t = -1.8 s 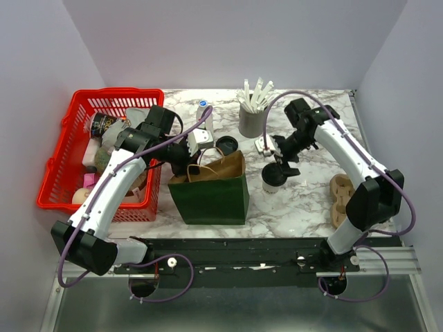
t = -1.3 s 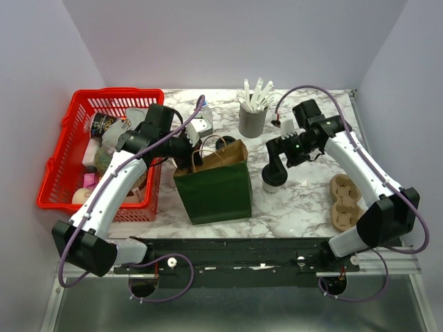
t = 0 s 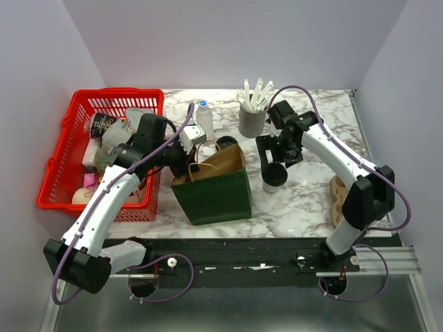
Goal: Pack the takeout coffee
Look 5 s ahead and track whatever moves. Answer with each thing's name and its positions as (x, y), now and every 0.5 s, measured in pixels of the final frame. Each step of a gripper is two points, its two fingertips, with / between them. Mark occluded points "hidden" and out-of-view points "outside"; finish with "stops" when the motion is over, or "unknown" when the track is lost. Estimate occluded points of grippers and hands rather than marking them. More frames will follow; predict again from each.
green paper bag: (212, 185) (211, 184) (211, 184) (211, 184) (213, 184) (223, 183) (229, 178) (231, 174) (233, 173) (235, 173) (241, 174)
white coffee cup with black lid: (273, 178) (273, 178) (273, 178) (275, 178) (275, 178) (278, 163) (274, 119) (268, 112) (267, 124) (264, 138) (258, 153)
robot's left gripper: (199, 169)/(199, 169) (198, 168)/(198, 168) (197, 167)/(197, 167) (198, 167)/(198, 167) (199, 167)/(199, 167) (201, 166)/(201, 166) (206, 161)/(206, 161) (214, 154)/(214, 154) (221, 149)/(221, 150) (222, 148)/(222, 148) (227, 148)/(227, 148)
robot's right gripper: (263, 170)/(285, 167) (263, 172)/(285, 168) (265, 173)/(286, 169) (266, 173)/(288, 167) (266, 174)/(286, 168) (268, 167)/(286, 160) (281, 112)/(300, 102) (280, 122)/(289, 97) (286, 135)/(292, 109) (278, 147)/(279, 118) (275, 160)/(273, 133)

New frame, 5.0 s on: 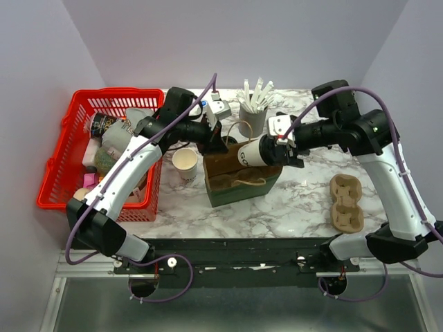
green paper bag: (241, 174) (244, 176) (249, 182) (253, 184) (258, 185) (264, 191) (269, 194) (271, 193) (273, 192) (276, 195) (276, 195)
white coffee cup with black lid: (258, 153) (253, 178) hidden hidden hidden hidden hidden hidden hidden hidden hidden
robot's left gripper: (228, 150)/(228, 150) (234, 154)/(234, 154) (238, 161)/(238, 161) (239, 152)/(239, 152) (247, 163)/(249, 168) (243, 161)/(245, 171) (241, 156)/(242, 169) (238, 156)/(242, 165) (241, 162)/(242, 171) (246, 150)/(246, 161) (254, 156)/(252, 168)
robot's right gripper: (273, 162)/(270, 135) (266, 184)/(259, 160) (261, 187)/(256, 164) (264, 193)/(260, 170) (270, 198)/(268, 175) (279, 204)/(279, 180) (285, 205)/(285, 182) (287, 200)/(288, 176) (286, 196)/(288, 174) (287, 202)/(291, 180) (286, 201)/(291, 179)

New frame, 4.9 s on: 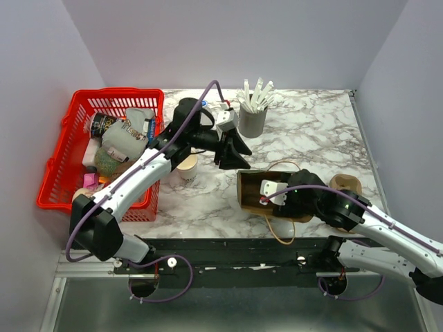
green paper bag: (276, 196) (277, 193) (277, 190) (278, 188) (276, 184) (274, 181) (272, 178) (269, 175) (267, 174) stops
robot's left gripper: (252, 153)/(251, 166) (258, 165)/(256, 172) (256, 171)/(256, 171) (256, 171)/(256, 171) (255, 168)/(255, 169) (254, 165)/(254, 167) (253, 162)/(252, 166) (249, 156)/(249, 164) (241, 147)/(242, 160) (233, 143)/(236, 156) (231, 146)/(234, 159)
robot's right gripper: (286, 201)/(291, 180) (288, 197)/(293, 176) (291, 194)/(296, 173) (290, 191)/(295, 170) (287, 188)/(290, 166) (283, 187)/(284, 165) (283, 183)/(283, 162) (280, 184)/(277, 163) (280, 181)/(274, 162) stops

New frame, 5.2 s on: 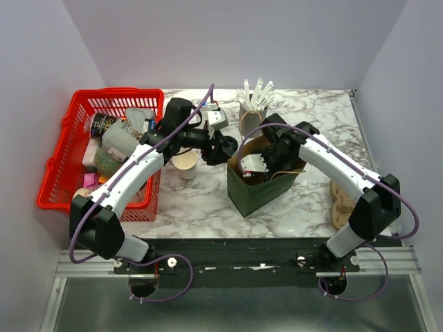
white wrapped straw: (262, 104) (262, 104) (262, 104) (262, 104) (262, 104) (262, 104) (262, 104) (262, 104) (262, 104) (262, 104) (268, 92)
robot's left gripper: (231, 146)/(234, 160) (230, 144)/(233, 158) (228, 138)/(232, 152) (230, 136)/(234, 149) (231, 132)/(235, 146) (226, 120)/(232, 132) (221, 116)/(228, 128) (219, 117)/(226, 129) stops
robot's right gripper: (280, 180)/(272, 162) (279, 179)/(272, 161) (279, 181)/(272, 159) (277, 176)/(272, 153) (272, 158)/(268, 130) (277, 52)/(301, 30) (275, 80)/(286, 76) (268, 86)/(277, 85) (269, 89)/(277, 88) (272, 92)/(272, 92) (280, 79)/(280, 79)

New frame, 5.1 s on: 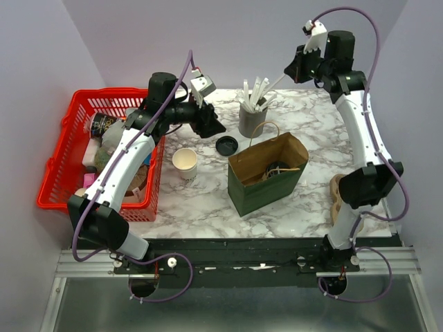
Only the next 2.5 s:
white wrapped straw: (271, 87) (280, 87) (290, 101) (276, 155) (274, 173) (273, 175)
robot's left gripper: (218, 117)/(225, 128) (217, 116)/(225, 128) (219, 116)/(226, 127) (219, 111)/(227, 121) (217, 110)/(226, 121) (196, 89)/(215, 102)
robot's right gripper: (285, 71)/(285, 71) (288, 76)/(288, 76) (322, 93)/(322, 93) (302, 139)/(302, 139) (274, 141)/(282, 124) (300, 74)/(330, 70)

